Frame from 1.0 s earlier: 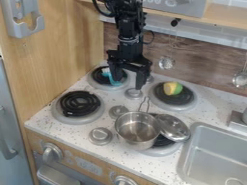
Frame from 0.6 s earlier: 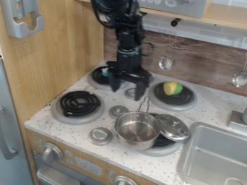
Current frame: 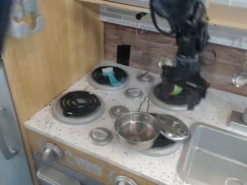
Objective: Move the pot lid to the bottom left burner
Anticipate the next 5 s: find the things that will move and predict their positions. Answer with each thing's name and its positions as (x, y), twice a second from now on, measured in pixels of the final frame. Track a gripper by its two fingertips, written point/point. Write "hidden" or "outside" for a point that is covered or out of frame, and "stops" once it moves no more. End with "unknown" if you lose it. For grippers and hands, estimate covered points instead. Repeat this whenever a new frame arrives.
silver pot lid: (173, 128) (173, 128) (173, 128) (173, 128) (175, 127) (176, 121) (172, 101) (134, 86) (88, 91) (85, 103) (86, 101)
black robot gripper: (167, 97)/(190, 109) (166, 105)/(189, 117) (165, 113)/(187, 124) (166, 120)/(184, 131) (169, 120)/(180, 128) (172, 116)/(178, 120) (169, 97)/(175, 100) (131, 87)/(137, 89) (84, 92)/(90, 94) (81, 102)/(87, 104) (83, 100)/(89, 102)

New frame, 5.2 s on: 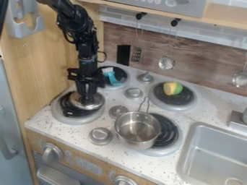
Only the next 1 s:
black robot gripper: (84, 99)/(90, 101) (77, 84)/(95, 90) (86, 74)/(108, 82)

